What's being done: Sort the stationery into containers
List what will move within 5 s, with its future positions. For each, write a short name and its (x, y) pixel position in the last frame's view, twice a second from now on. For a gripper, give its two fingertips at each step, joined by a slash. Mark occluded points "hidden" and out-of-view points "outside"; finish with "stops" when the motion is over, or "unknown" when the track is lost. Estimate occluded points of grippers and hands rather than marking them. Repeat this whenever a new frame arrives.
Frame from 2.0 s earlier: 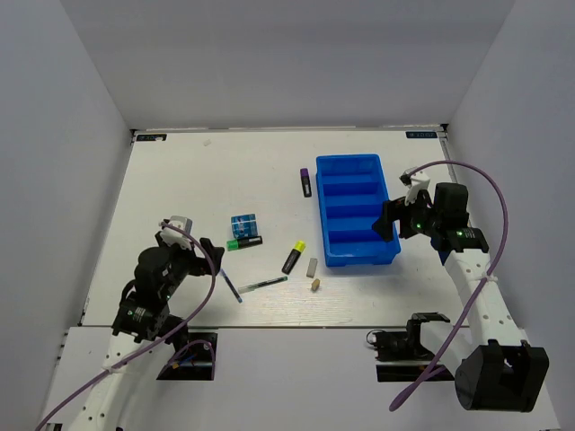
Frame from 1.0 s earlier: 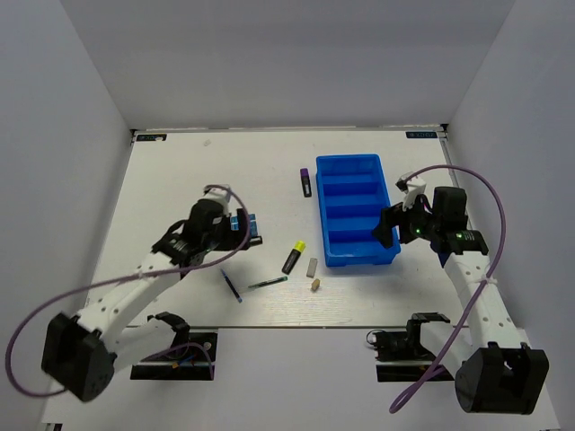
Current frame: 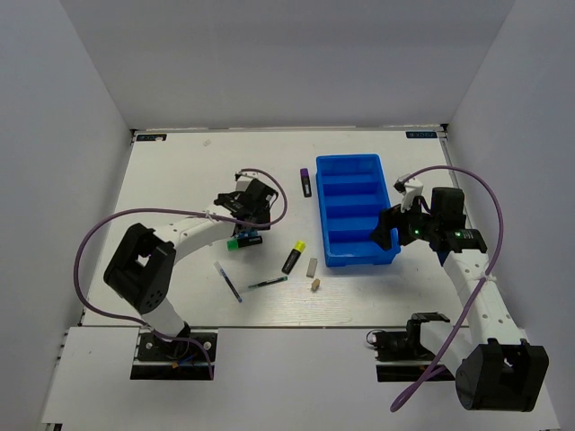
blue patterned cylindrical jar: (243, 225) (243, 225) (243, 225) (298, 172) (332, 154) (338, 160) (338, 163) (338, 173) stops
robot's left gripper: (229, 222)/(256, 222) (228, 228)/(254, 223) (232, 226)/(254, 222) (280, 157)/(304, 154) (318, 167)/(338, 164) (322, 163)/(342, 159) (323, 161)/(343, 156) (326, 156)/(347, 151) (295, 147)/(307, 142) (297, 173)/(297, 173) (301, 173)/(301, 173)
robot's right gripper: (370, 235)/(393, 224) (370, 235)/(393, 224) (370, 235)/(393, 224) (384, 229)/(384, 229) (392, 227)/(392, 227) (393, 227)/(393, 227) (395, 227)/(395, 227) stops

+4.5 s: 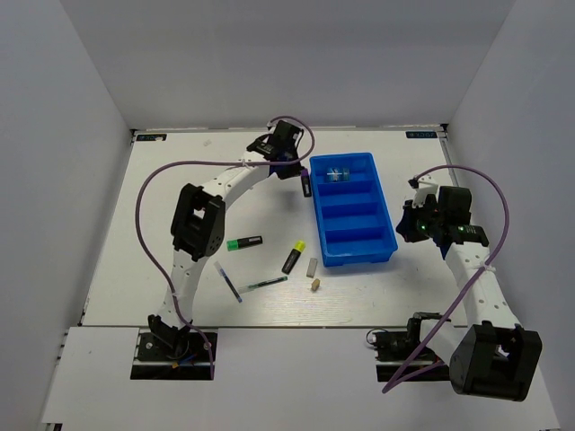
robot's left gripper: (297, 174)/(297, 174) (301, 173)/(301, 173) (306, 178)/(306, 178) (307, 182)/(307, 182) (308, 182)/(308, 182) (297, 189)/(297, 189) (296, 187)/(296, 186) (304, 174)/(304, 174) (309, 171)/(309, 171) (310, 176)/(310, 176) (309, 178)/(309, 178)

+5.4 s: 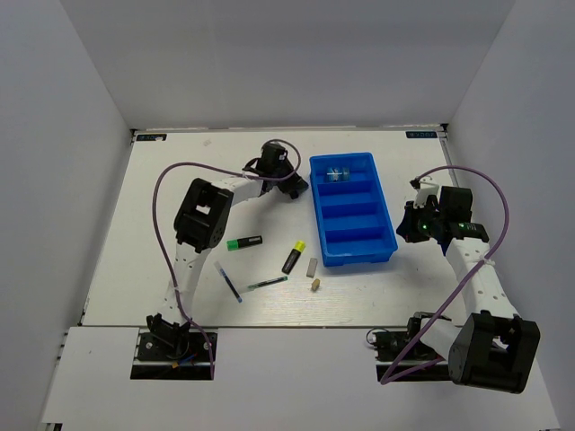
robot's left gripper: (306, 186)/(306, 186) (292, 190)/(292, 190) (273, 155)/(285, 152) (283, 181)/(293, 182) (279, 185)/(290, 185) (280, 190)/(290, 190) (281, 190)/(292, 190) (282, 192)/(289, 192) (298, 175)/(305, 177) (331, 185)/(336, 190) (338, 180)/(342, 185)

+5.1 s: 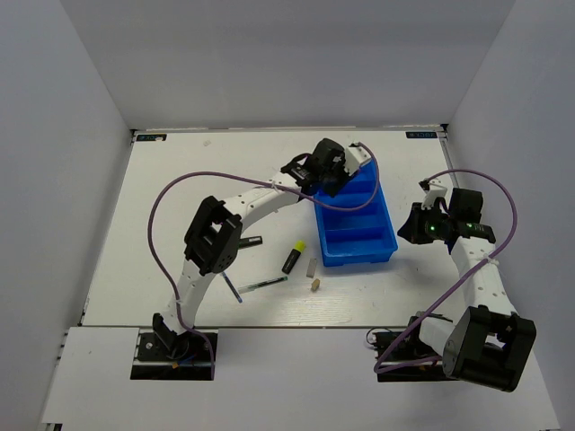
green-capped highlighter: (244, 242) (244, 242) (244, 242) (244, 242) (244, 242) (244, 242) (244, 243) (247, 245) (296, 170) hidden (346, 195)
robot's left gripper: (338, 180)/(342, 186) (332, 182)/(340, 192) (335, 185)/(335, 185) (206, 216)/(214, 215) (176, 251)/(196, 245) (170, 251)/(191, 244) (169, 251)/(190, 243) (170, 251)/(191, 244) (199, 248)/(203, 247) (234, 251)/(241, 252) (232, 256)/(245, 258)
robot's right gripper: (399, 232)/(400, 232) (399, 232)/(401, 232) (389, 235)/(403, 232) (333, 221)/(334, 217) (266, 251)/(262, 233) (251, 251)/(246, 234) (255, 253)/(251, 242) (260, 246)/(260, 241) (313, 169)/(315, 162) (370, 186)/(371, 179) (361, 192)/(360, 186)

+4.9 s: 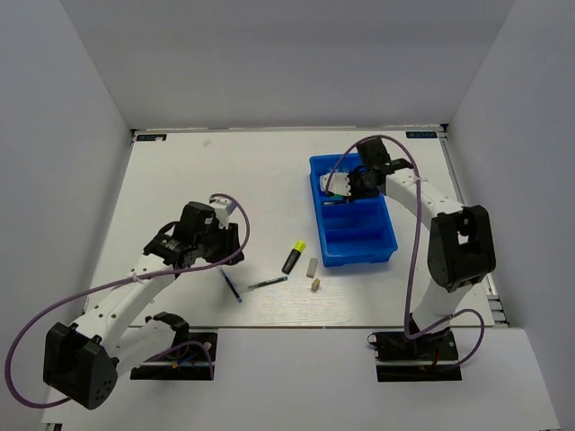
yellow-capped highlighter: (294, 257) (294, 257) (294, 257) (291, 254) (290, 253) hidden hidden (345, 184) (345, 190) (349, 198) (349, 198)
robot's left gripper: (232, 254)/(243, 257) (253, 249)/(269, 254) (290, 251)/(301, 255) (285, 249)/(297, 255) (287, 249)/(295, 253) (299, 198)/(307, 202) (331, 194)/(335, 200) (349, 177)/(353, 184) (349, 179)/(353, 186) (345, 173)/(353, 184) (250, 199)/(273, 205)
robot's right gripper: (362, 193)/(361, 187) (362, 195)/(359, 178) (376, 180)/(377, 180) (375, 209)/(381, 205) (373, 219)/(387, 213) (381, 228)/(381, 228) (390, 227)/(390, 227) (393, 226)/(393, 226) (393, 228)/(393, 228) (391, 228)/(394, 227) (350, 250)/(351, 239)

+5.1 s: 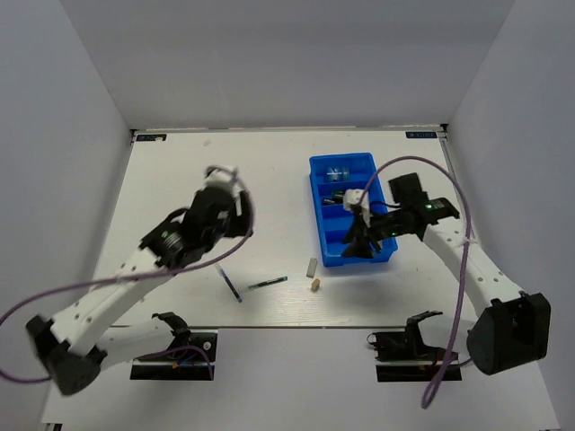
green pen with clear cap: (262, 285) (262, 285) (262, 285) (262, 283) (267, 277) (278, 269) hidden (356, 228) (353, 226) (352, 219) (352, 218)
robot's left gripper: (224, 220)/(250, 221) (183, 280)/(208, 271) (178, 287)/(203, 278) (176, 291)/(201, 282) (187, 290)/(210, 281) (203, 285)/(222, 274) (213, 285)/(230, 272) (219, 285)/(236, 272) (220, 285)/(236, 271) (225, 284)/(236, 275) (227, 280)/(238, 273)
robot's right gripper: (340, 254)/(340, 242) (300, 289)/(295, 273) (281, 285)/(278, 271) (279, 279)/(277, 271) (280, 275)/(280, 275) (295, 244)/(295, 244) (346, 203)/(346, 203) (374, 220)/(374, 220) (371, 230)/(371, 220) (370, 215)/(372, 204) (361, 225)/(366, 214)

